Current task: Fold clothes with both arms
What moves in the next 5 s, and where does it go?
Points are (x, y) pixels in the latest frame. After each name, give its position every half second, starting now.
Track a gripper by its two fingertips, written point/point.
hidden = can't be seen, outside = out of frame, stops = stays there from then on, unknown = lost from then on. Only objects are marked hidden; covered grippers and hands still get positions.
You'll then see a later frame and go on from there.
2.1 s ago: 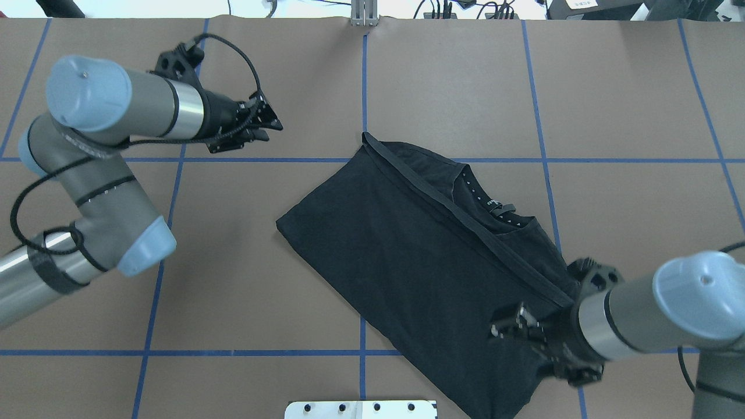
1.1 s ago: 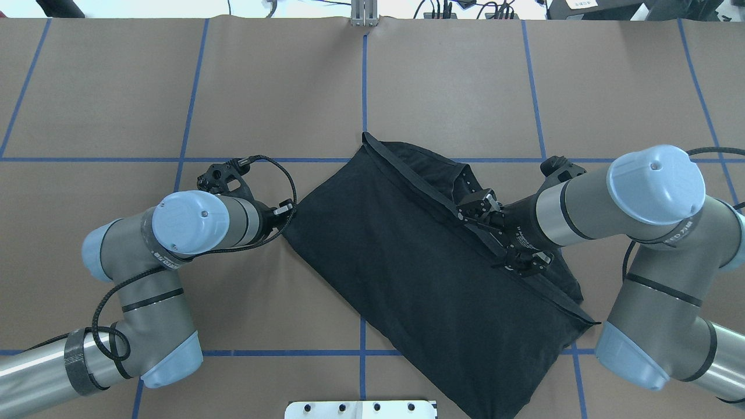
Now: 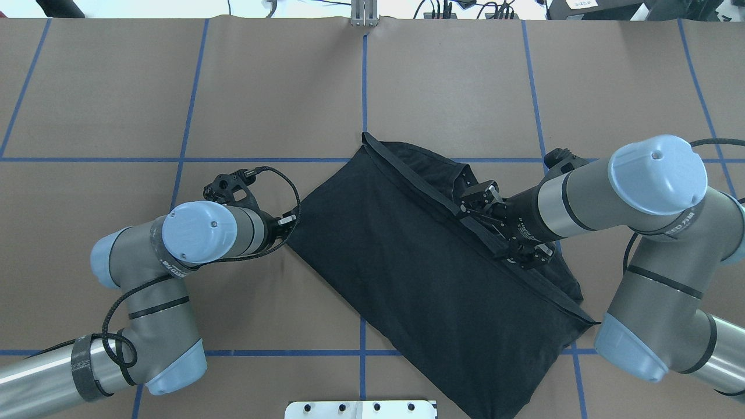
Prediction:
black T-shirt: (436, 270) (434, 268) (419, 257) (395, 229) (384, 198) (381, 195) stops
robot's left gripper: (277, 234)/(287, 229) (283, 227)/(283, 227) (269, 191)/(269, 191) (278, 123)/(278, 123) (301, 72)/(301, 72) (303, 58)/(307, 57) (263, 66)/(298, 59) (225, 102)/(262, 94) (213, 123)/(251, 114) (210, 128)/(248, 117) (209, 130)/(246, 120)
robot's right gripper: (460, 217)/(494, 254) (463, 216)/(497, 253) (467, 206)/(501, 244) (474, 191)/(507, 230) (477, 182)/(509, 221) (465, 172)/(495, 210) (429, 195)/(464, 230) (415, 250)/(458, 259) (424, 291)/(459, 276) (421, 307)/(441, 294) (423, 307)/(440, 296)

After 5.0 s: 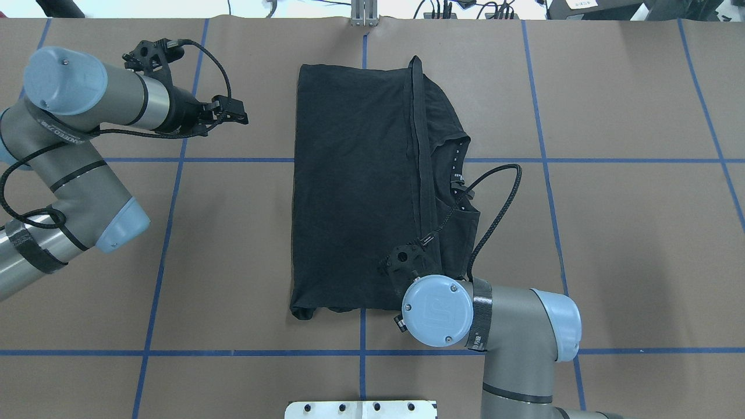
black T-shirt: (377, 191) (377, 191) (377, 191) (380, 194) (385, 200) stops
robot's right gripper: (424, 307)/(440, 296) (429, 303)/(440, 296) (439, 294)/(439, 294) (456, 295)/(456, 295) (470, 311)/(470, 311) (461, 304)/(474, 301) (434, 280)/(477, 296) (443, 266)/(476, 294) (448, 262)/(473, 287) (458, 264)/(484, 290) (456, 273)/(482, 300)

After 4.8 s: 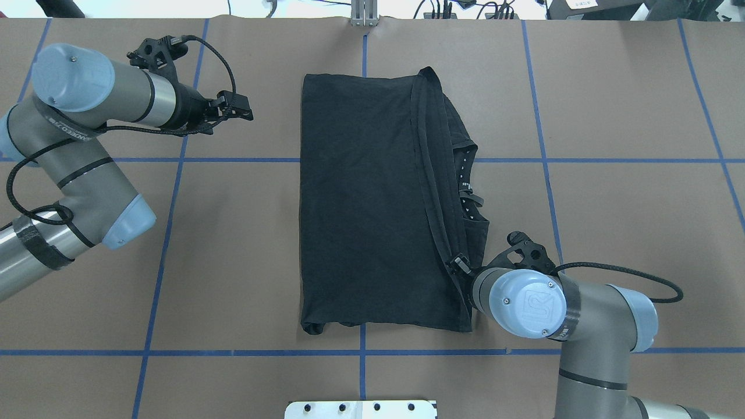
robot's left gripper: (214, 129)/(251, 116) (214, 129)/(251, 116) (215, 128)/(252, 115) (215, 128)/(251, 116) (217, 129)/(253, 114) (258, 166)/(290, 144) (273, 251)/(302, 224) (283, 297)/(311, 272) (292, 333)/(324, 309) (299, 334)/(325, 316) (307, 331)/(324, 319)
robot's right gripper: (459, 269)/(485, 296) (456, 275)/(481, 302) (458, 278)/(476, 297) (466, 284)/(467, 286) stops

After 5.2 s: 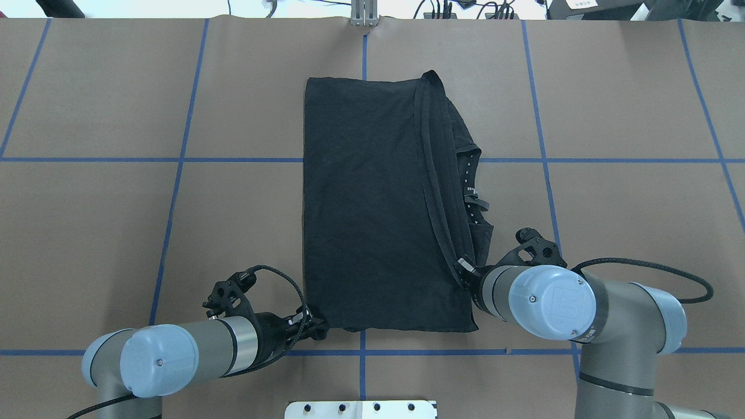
black T-shirt: (390, 206) (390, 206) (391, 208) (393, 220) (397, 196) (397, 169) (395, 162) (393, 158) stops
robot's left gripper: (308, 331)/(325, 319) (316, 326)/(321, 322) (317, 323)/(318, 322) (311, 322)/(312, 321) (312, 245)/(312, 244) (308, 148)/(309, 146) (312, 115)/(313, 113) (296, 84)/(310, 67) (274, 75)/(300, 44) (230, 81)/(263, 63) (193, 78)/(228, 63)
robot's right gripper: (469, 283)/(470, 285) (469, 283)/(471, 285) (470, 283)/(471, 285) (482, 291)/(483, 292) (482, 219)/(484, 222) (465, 140)/(467, 142) (455, 108)/(457, 111) (436, 64)/(451, 80) (429, 48)/(459, 79) (389, 98)/(407, 114) (371, 139)/(371, 139)

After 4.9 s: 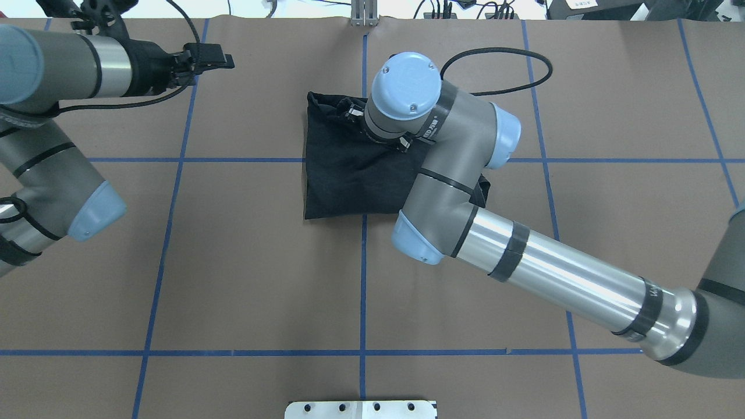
black T-shirt: (392, 155) (392, 155) (392, 142) stops
robot's left gripper: (198, 78)/(234, 62) (186, 76)/(222, 60) (187, 75)/(222, 58) (186, 76)/(221, 58) (186, 76)/(221, 58) (187, 74)/(222, 54) (188, 71)/(222, 50) (185, 72)/(221, 54) (152, 80)/(195, 82) (54, 65)/(96, 85) outside
robot's right gripper: (374, 139)/(374, 139) (364, 131)/(364, 131) (383, 94)/(383, 94) (389, 67)/(389, 67) (415, 103)/(415, 103) (431, 125)/(431, 125) (465, 94)/(465, 94) (513, 62)/(513, 62) (613, 50)/(619, 51) (721, 81)/outside outside

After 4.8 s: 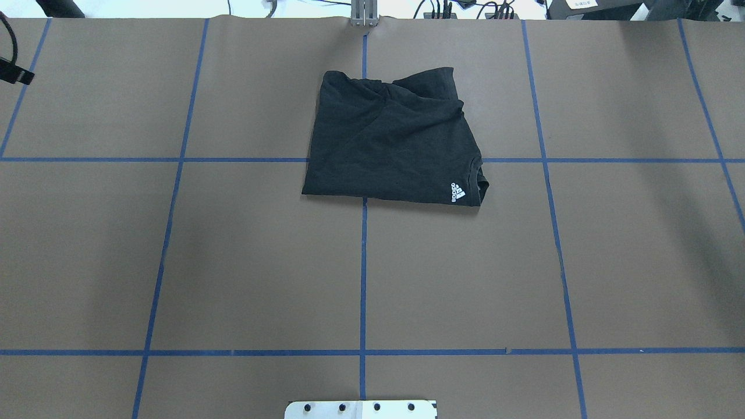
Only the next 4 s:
robot's left gripper: outside/(25, 78) outside outside outside outside outside stops

